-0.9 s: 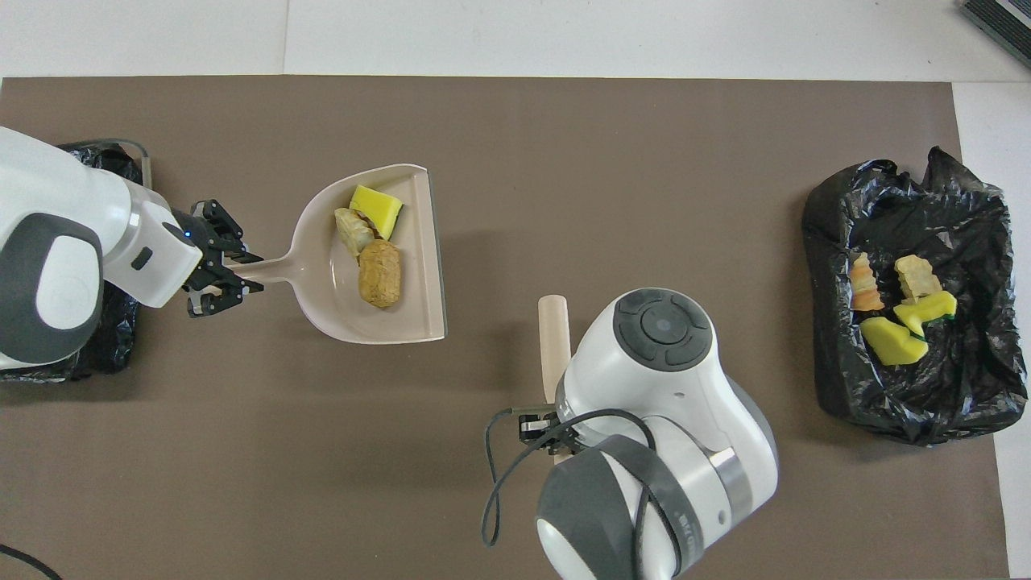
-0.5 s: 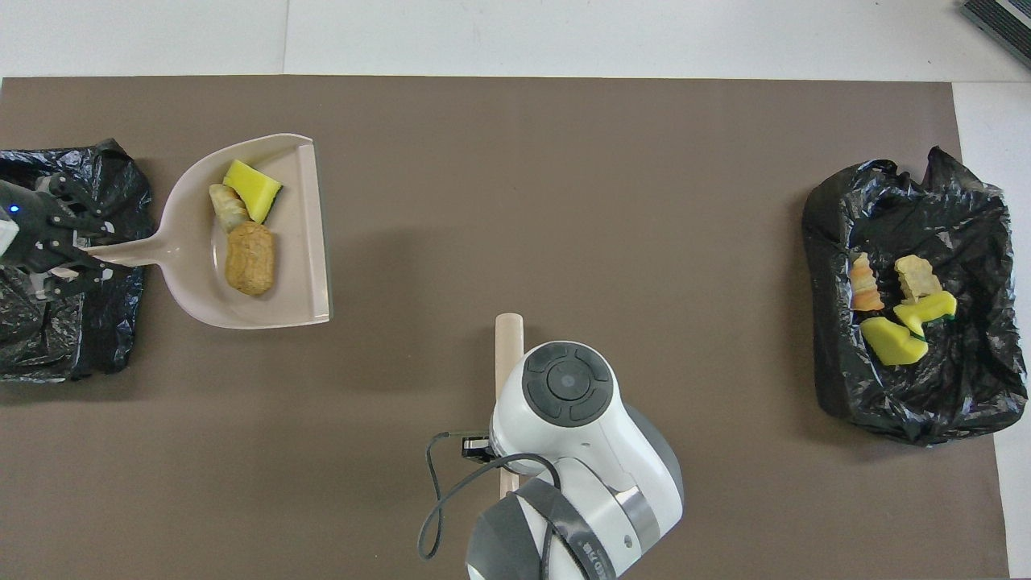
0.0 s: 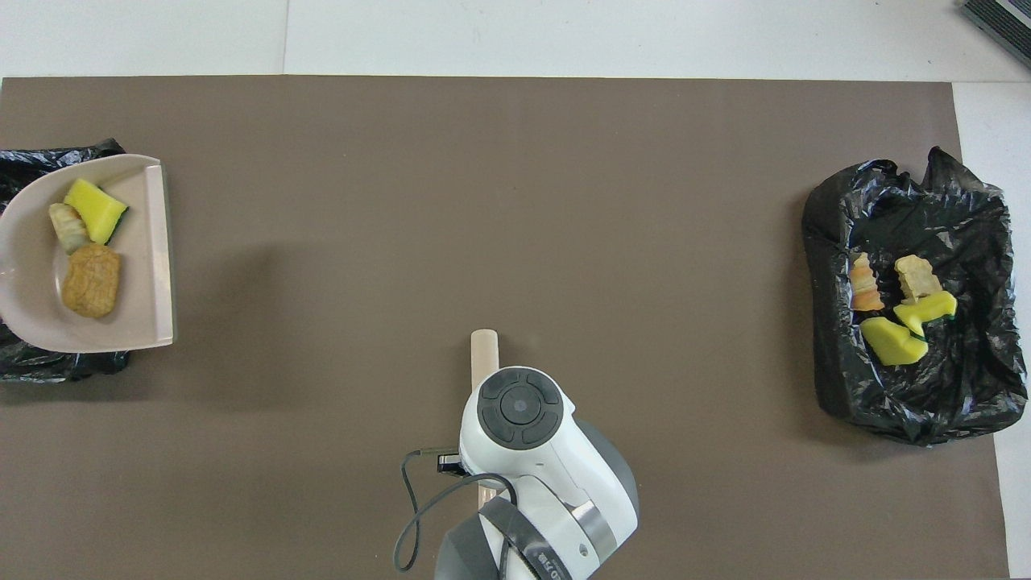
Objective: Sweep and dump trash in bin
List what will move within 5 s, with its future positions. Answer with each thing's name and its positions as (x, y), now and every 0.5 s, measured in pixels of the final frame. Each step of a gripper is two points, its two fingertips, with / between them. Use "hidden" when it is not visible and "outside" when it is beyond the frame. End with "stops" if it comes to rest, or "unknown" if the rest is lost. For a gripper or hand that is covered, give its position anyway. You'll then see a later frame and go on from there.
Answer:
beige dustpan: (81, 255) (29, 265) (8, 244) hidden hidden (33, 265) (144, 236) (359, 179) (418, 186) (481, 198) (482, 198)
yellow sponge piece: (95, 209) hidden (2, 213) (24, 202) (38, 191) stops
pale food chunk: (68, 226) hidden hidden (16, 229) (16, 229) hidden (16, 229) hidden (16, 229) stops
brown nugget: (90, 280) hidden hidden (24, 296) (26, 296) hidden (27, 296) hidden (27, 296) stops
robot's left gripper: outside outside outside outside outside outside (37, 294)/(25, 272) (328, 265)/(306, 257) (452, 272)/(431, 270) (464, 249)/(423, 249) (373, 215)/(309, 226)
robot's right gripper: (497, 470)/(479, 470) (501, 468)/(484, 468) (514, 467)/(472, 467) (557, 417)/(495, 418) (695, 308)/(627, 298) (834, 259)/(753, 249) (976, 255)/(880, 251) (1027, 295)/(933, 291) (1013, 303)/(925, 295) stops

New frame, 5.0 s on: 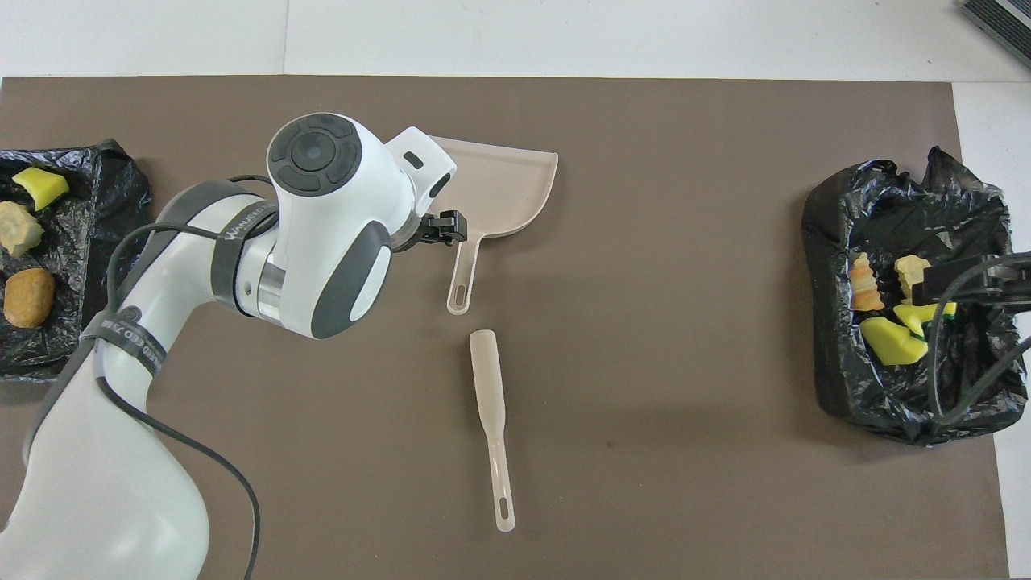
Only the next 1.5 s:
robot's left gripper: (388, 218)/(324, 229) (196, 215)/(121, 222) (113, 262)/(25, 263) (96, 304)/(3, 303)

